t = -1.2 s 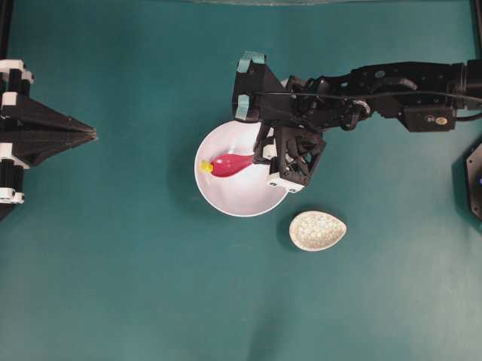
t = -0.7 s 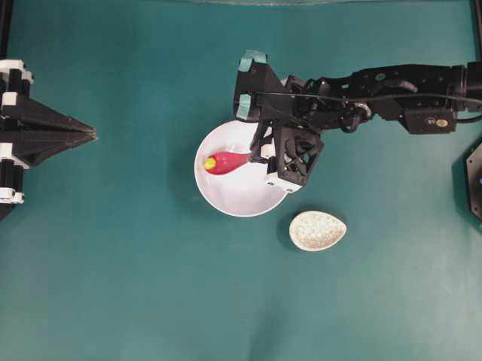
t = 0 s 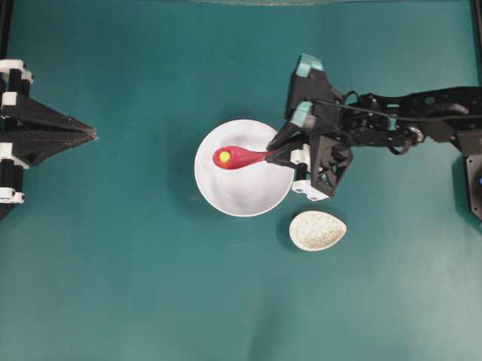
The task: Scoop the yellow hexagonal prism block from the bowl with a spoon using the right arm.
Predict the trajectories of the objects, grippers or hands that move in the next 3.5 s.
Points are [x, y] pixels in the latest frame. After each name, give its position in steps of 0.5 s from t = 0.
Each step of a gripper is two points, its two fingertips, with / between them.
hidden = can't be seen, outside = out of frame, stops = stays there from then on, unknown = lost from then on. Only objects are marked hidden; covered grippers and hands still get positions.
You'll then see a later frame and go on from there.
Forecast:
red spoon: [244, 157] [252, 153] [254, 151] [257, 151] stops
yellow hexagonal block: [224, 156] [235, 150] [237, 149] [239, 149] stops
robot's right gripper: [268, 165]/[272, 140] [279, 164]/[284, 138] [282, 163]/[287, 137] [290, 161]/[294, 134] stops

